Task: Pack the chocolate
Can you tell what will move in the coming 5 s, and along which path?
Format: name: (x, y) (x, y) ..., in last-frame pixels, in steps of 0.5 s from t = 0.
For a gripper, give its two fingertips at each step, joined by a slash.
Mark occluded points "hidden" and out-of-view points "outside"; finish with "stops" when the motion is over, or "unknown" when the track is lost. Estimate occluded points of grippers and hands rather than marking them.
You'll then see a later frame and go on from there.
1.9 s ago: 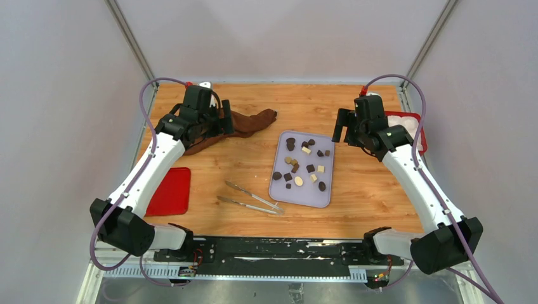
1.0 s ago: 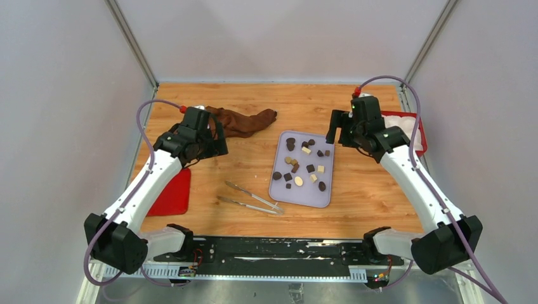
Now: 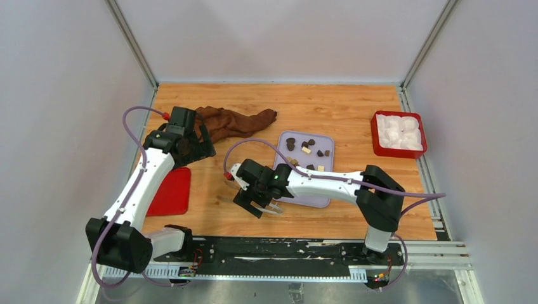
metal tongs: (250, 200) (250, 200) (250, 200) (250, 200) (253, 199) (293, 161) (329, 164) (335, 188) (331, 190) stops
robot's left gripper: (186, 163)/(210, 154) (185, 163)/(210, 154) (184, 163)/(209, 155) (181, 162)/(207, 154) (181, 160)/(206, 152) (179, 150)/(205, 143) (188, 150)/(212, 143) (194, 151)/(218, 143) stops
robot's right gripper: (253, 212)/(263, 192) (251, 214)/(261, 195) (250, 212)/(257, 199) (249, 211)/(256, 197) (252, 202)/(252, 202) (277, 158)/(279, 157) (332, 163)/(334, 162) (332, 191)/(335, 190) (327, 194)/(334, 192) stops

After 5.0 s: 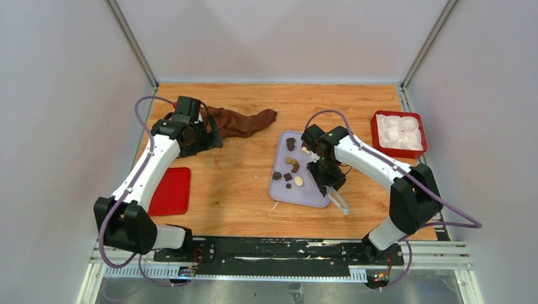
metal tongs: (330, 189) (330, 191) (332, 185) (349, 168) (382, 153) (384, 143) (376, 139) (372, 136) (371, 133) stops
red box with white paper cups: (398, 134) (398, 134) (398, 134) (398, 134) (398, 134) (398, 134) (392, 135) (386, 135) (381, 135) stops
robot's left gripper: (196, 153)/(220, 145) (197, 153)/(221, 146) (198, 154)/(221, 147) (200, 150)/(223, 143) (206, 149)/(229, 142) (207, 152)/(230, 146) stops
robot's right gripper: (325, 195)/(335, 191) (326, 198)/(335, 195) (327, 197)/(334, 194) (349, 167)/(357, 166) (377, 156)/(385, 159) (380, 145)/(387, 147) (370, 147)/(376, 149) (362, 146)/(369, 148) (366, 135)/(373, 136) stops

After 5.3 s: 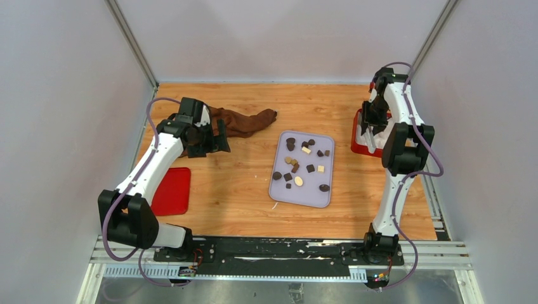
metal tongs: (369, 129) (365, 133) (346, 156) (333, 181) (331, 184) (327, 186) (322, 186) (324, 184) (326, 189) (326, 182) (345, 160)
robot's right gripper: (362, 135)/(371, 136) (366, 130)/(373, 131) (342, 158)/(348, 158) (327, 184)/(336, 183) (321, 183)/(331, 183) (324, 188)/(334, 188) (317, 189)/(327, 187) (320, 188)/(332, 185) (324, 193)/(332, 190) (324, 184)/(331, 182) (357, 152)/(365, 152)

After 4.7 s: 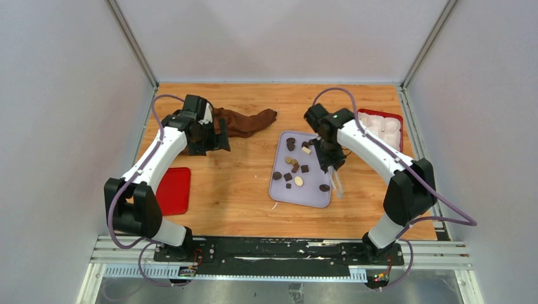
metal tongs: (330, 170) (352, 155) (366, 144) (365, 143) (364, 144) (364, 143) (365, 142) (358, 153) (343, 166) (335, 171) (332, 168)
robot's right gripper: (328, 171)/(335, 169) (363, 149)/(370, 149) (363, 146)/(370, 146) (361, 148)/(368, 148) (360, 147)/(367, 148) (360, 147)/(368, 148) (360, 147)/(368, 147) (366, 145)/(373, 146) (337, 173)/(343, 173) (330, 174)/(336, 173) (326, 171)/(334, 170)

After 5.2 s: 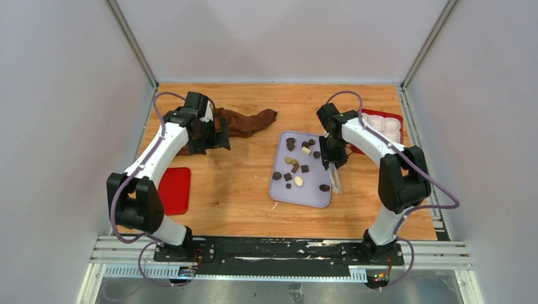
metal tongs: (331, 166) (333, 165) (331, 165) (339, 161) (363, 157) (366, 164) (363, 162) (362, 160) (363, 155) (346, 165) (334, 176)
robot's right gripper: (327, 169)/(335, 168) (328, 167)/(338, 166) (328, 167)/(336, 166) (332, 162)/(338, 161) (361, 157)/(368, 158) (364, 162)/(371, 163) (360, 161)/(367, 161) (359, 160)/(366, 161) (361, 160)/(365, 161) (338, 161)/(343, 160) (328, 178)/(336, 176)

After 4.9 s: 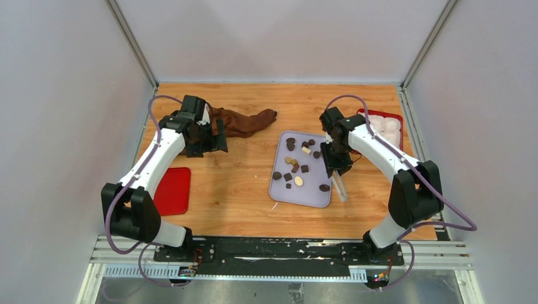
metal tongs: (335, 175) (330, 179) (326, 176) (328, 172) (342, 159) (365, 144) (375, 138) stops
robot's right gripper: (329, 176)/(337, 175) (325, 182)/(334, 180) (322, 177)/(330, 175) (324, 174)/(332, 173) (333, 161)/(341, 160) (368, 144)/(376, 145) (371, 142)/(379, 143) stops

